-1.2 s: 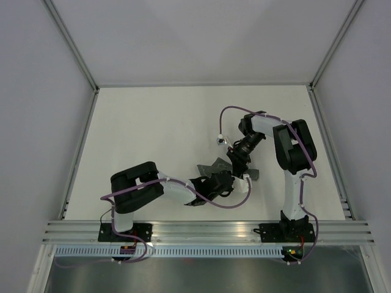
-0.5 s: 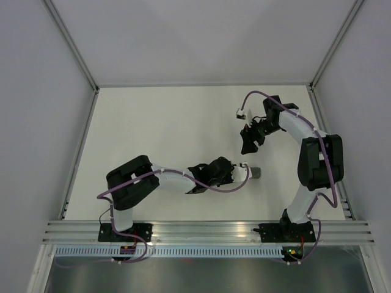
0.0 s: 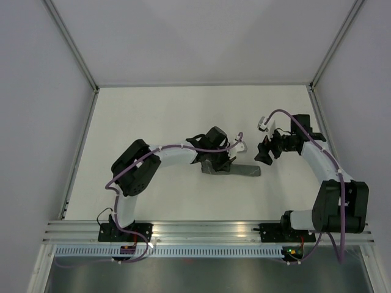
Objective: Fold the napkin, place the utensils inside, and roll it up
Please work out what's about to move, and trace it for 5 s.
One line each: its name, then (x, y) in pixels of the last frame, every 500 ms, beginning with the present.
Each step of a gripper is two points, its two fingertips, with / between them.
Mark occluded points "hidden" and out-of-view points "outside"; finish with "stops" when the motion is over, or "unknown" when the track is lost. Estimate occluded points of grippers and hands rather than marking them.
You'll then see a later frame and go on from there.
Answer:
dark grey napkin: (231, 170) (231, 170) (232, 171) (228, 165) (221, 153) (213, 142) (209, 142) (206, 141) (207, 141) stops
robot's left gripper: (229, 170)/(229, 170) (230, 169)/(230, 170) (230, 172)/(231, 173) (226, 163)/(229, 166) (200, 115)/(208, 117) (188, 135)/(197, 134) (190, 138)/(199, 136) (193, 135)/(201, 133) stops
robot's right gripper: (255, 158)/(261, 145) (240, 179)/(243, 162) (234, 180)/(236, 164) (232, 172)/(233, 167) (222, 159)/(224, 155) (210, 146)/(214, 144) (205, 146)/(209, 144) (201, 148)/(209, 144) (202, 149)/(212, 144) (206, 151)/(215, 147) (209, 150)/(218, 146)

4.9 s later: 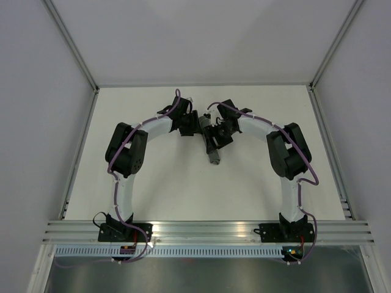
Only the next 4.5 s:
robot's left gripper: (194, 135)/(202, 133) (195, 133)/(203, 132) (195, 134)/(203, 132) (196, 134)/(204, 133) (197, 134)/(205, 132) (200, 133)/(207, 131) (200, 132)/(207, 131) (197, 128)/(205, 127) (185, 118)/(193, 117) (167, 127)/(177, 128)
robot's right gripper: (208, 152)/(218, 148) (206, 135)/(215, 132) (214, 137)/(216, 136) (218, 139)/(220, 138) (218, 139)/(220, 138) (217, 139)/(219, 139) (217, 139)/(220, 139) (217, 133)/(220, 132) (237, 113)/(242, 112) (268, 115)/(275, 113)

